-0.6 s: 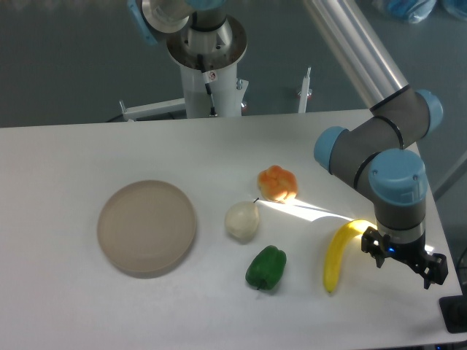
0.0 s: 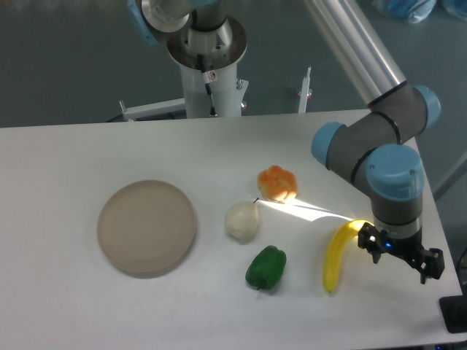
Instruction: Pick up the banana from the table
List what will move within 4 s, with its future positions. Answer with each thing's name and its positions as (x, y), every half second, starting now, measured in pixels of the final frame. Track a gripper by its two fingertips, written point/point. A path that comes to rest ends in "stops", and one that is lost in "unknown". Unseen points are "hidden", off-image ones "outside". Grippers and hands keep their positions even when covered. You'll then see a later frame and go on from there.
yellow banana: (341, 251) (341, 251) (341, 251) (341, 251) (341, 251) (342, 245) (344, 239) (342, 214) (339, 216)
gripper: (425, 280)/(380, 261) (388, 245)/(347, 228) (358, 246)/(321, 231) (358, 256)/(321, 240) (354, 254)/(318, 238) (342, 250)/(330, 244) (348, 240)/(335, 234) (345, 212)/(331, 207) (341, 216)/(327, 210)

